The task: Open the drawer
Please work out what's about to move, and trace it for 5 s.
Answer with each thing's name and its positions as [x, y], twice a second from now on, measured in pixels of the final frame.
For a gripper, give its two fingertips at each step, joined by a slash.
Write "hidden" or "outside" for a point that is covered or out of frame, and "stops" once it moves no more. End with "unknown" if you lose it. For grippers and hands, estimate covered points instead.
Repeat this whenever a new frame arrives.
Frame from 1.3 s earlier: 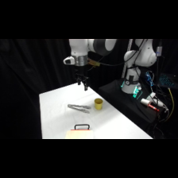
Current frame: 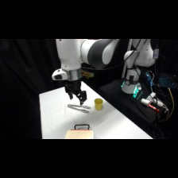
wooden drawer with red front and black handle: [81, 135] [81, 135] [81, 135] [81, 135] [81, 135] [81, 135] [80, 131] [80, 127] [79, 124] [78, 120] [76, 121]
gripper: [72, 98]/[81, 104] [68, 111]/[81, 114] [67, 118]/[81, 117] [68, 125]/[82, 123] [69, 130]/[82, 128] [69, 132]/[82, 130] [66, 127]/[78, 126] [65, 122]/[76, 121] [64, 118]/[75, 119] [64, 115]/[74, 115] [67, 112]/[76, 112]

